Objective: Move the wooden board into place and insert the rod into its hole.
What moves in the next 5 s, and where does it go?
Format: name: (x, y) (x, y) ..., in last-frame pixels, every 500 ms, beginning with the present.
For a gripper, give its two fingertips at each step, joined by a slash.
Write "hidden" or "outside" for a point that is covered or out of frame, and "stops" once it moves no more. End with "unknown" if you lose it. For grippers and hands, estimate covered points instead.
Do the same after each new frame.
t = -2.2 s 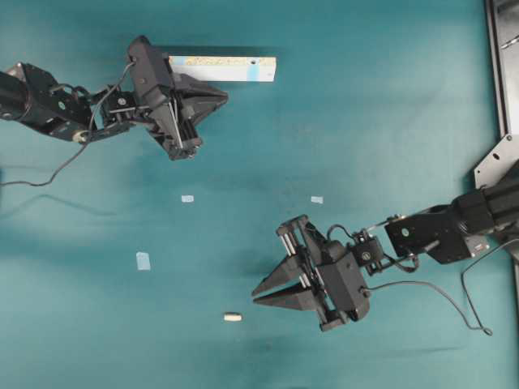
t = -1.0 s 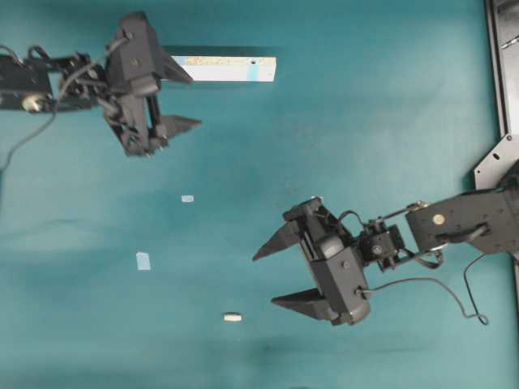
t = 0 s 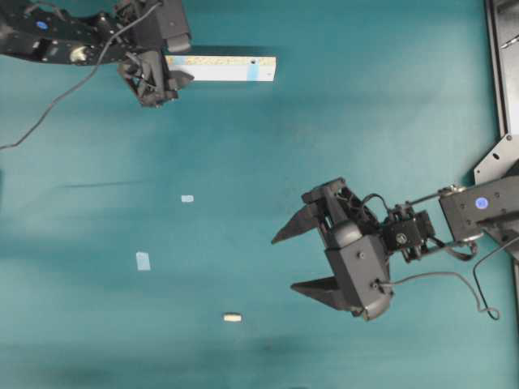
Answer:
white wooden board: (204, 69) (204, 69) (218, 71) (239, 87) (296, 152) (338, 188) (343, 192) stops
robot's left gripper: (182, 35)/(196, 83) (191, 53)/(200, 88) (193, 67)/(197, 81) (218, 83)/(221, 99) (274, 159)/(276, 175) (332, 182)/(333, 198) (332, 186)/(334, 201) (331, 183)/(333, 207) (321, 174)/(326, 215) (280, 182)/(283, 223) (279, 176)/(283, 216)
robot's right gripper: (298, 301)/(276, 239) (304, 295)/(283, 233) (302, 293)/(280, 230) (310, 287)/(288, 220) (333, 276)/(311, 207) (339, 273)/(317, 202) (340, 272)/(318, 202) (342, 272)/(320, 202) (345, 270)/(323, 202) (342, 271)/(320, 203) (301, 293)/(289, 228)

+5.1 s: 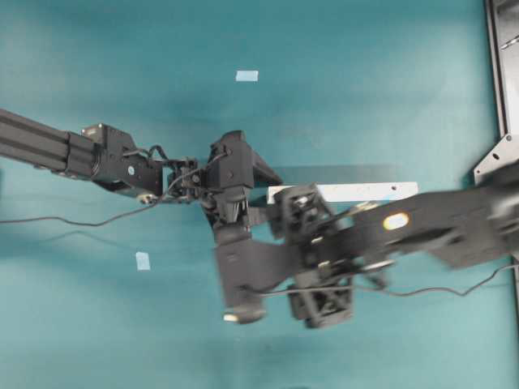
short wooden rod: (233, 317) hidden hidden hidden hidden hidden hidden hidden hidden hidden (254, 219)
robot's right gripper: (290, 300)/(281, 236) (244, 336)/(241, 276) (228, 342)/(228, 289) (222, 342)/(223, 294) (219, 339)/(222, 298) (223, 338)/(226, 309) (226, 331)/(228, 314) (229, 319)/(229, 313) (208, 283)/(208, 277) (214, 254)/(215, 248) (250, 223)/(251, 217)

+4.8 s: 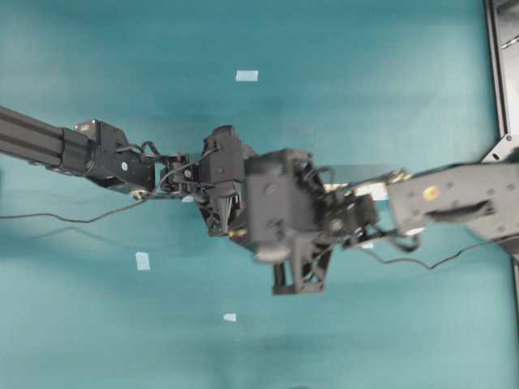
short wooden rod: (236, 233) (286, 193) (301, 162) (296, 170) (291, 179) (288, 183) (287, 185) (290, 184) stops
robot's left gripper: (273, 170)/(276, 209) (274, 170)/(278, 209) (280, 174)/(284, 213) (283, 186)/(284, 200) stops
robot's right gripper: (233, 239)/(234, 233) (286, 200)/(286, 194) (304, 165)/(304, 159) (301, 172)/(300, 167) (295, 183)/(295, 177) (290, 185)/(290, 180) (288, 185)/(288, 180) (290, 184)/(290, 179) (298, 186)/(298, 181) (301, 184)/(301, 179) (300, 193)/(301, 187)

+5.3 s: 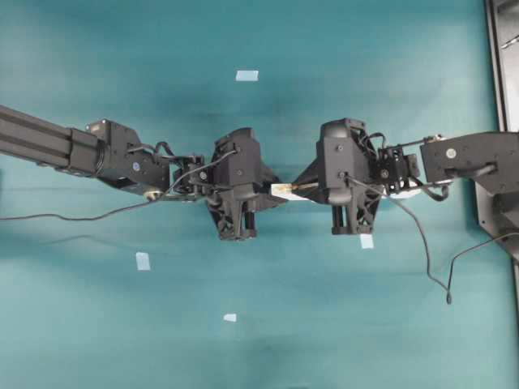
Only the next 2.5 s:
robot's left gripper: (283, 186)/(285, 201) (283, 186)/(284, 201) (282, 187)/(283, 201) (279, 180)/(282, 210) (270, 175)/(273, 220) (241, 163)/(244, 210)
robot's right gripper: (307, 193)/(307, 187) (308, 193)/(309, 187) (311, 203)/(314, 162) (330, 182)/(334, 138) (342, 182)/(344, 136) (361, 189)/(362, 145)

